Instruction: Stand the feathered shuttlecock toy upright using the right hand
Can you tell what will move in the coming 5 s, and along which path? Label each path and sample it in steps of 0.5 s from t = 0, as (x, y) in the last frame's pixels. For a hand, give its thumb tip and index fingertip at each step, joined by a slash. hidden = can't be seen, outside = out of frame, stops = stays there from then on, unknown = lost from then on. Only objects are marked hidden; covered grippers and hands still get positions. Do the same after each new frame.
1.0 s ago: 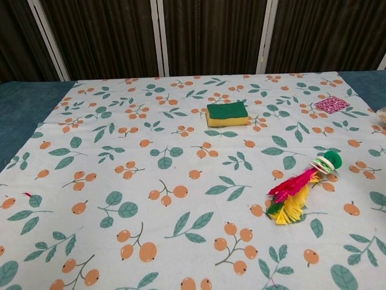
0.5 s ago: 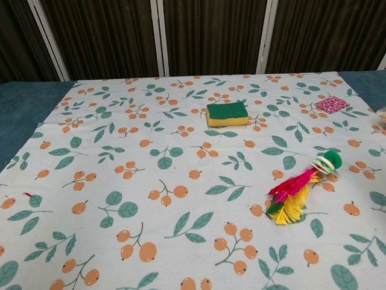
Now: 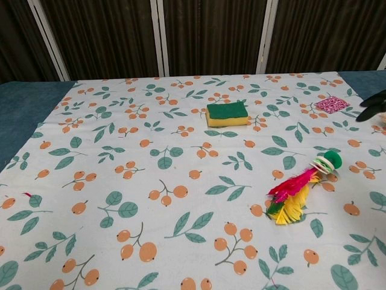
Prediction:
feathered shuttlecock toy: (300, 188) (300, 188) (300, 188) (300, 188) (300, 187) (301, 185) (299, 179) (293, 164) (293, 142) (298, 121) (309, 115)
right robot hand: (385, 172)/(356, 120) (317, 199)/(301, 172) (291, 204)/(281, 181) (286, 202)/(280, 183) (286, 196)/(281, 184) (288, 188)/(283, 183) (284, 178)/(279, 172) (279, 159)/(274, 151) (285, 136)/(280, 128) (296, 120)/(294, 107) (307, 112)/(308, 98)

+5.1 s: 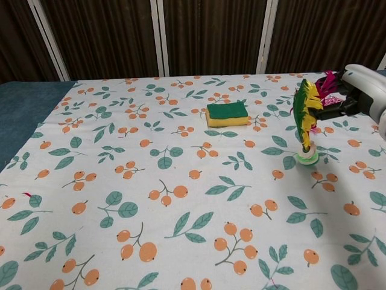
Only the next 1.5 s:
feathered shuttlecock toy: (310, 114) (323, 118) (337, 122) (344, 126)
right robot hand: (309, 111)/(310, 97) (325, 111)/(327, 98) (344, 119)/(351, 103) (366, 121)/(376, 106)

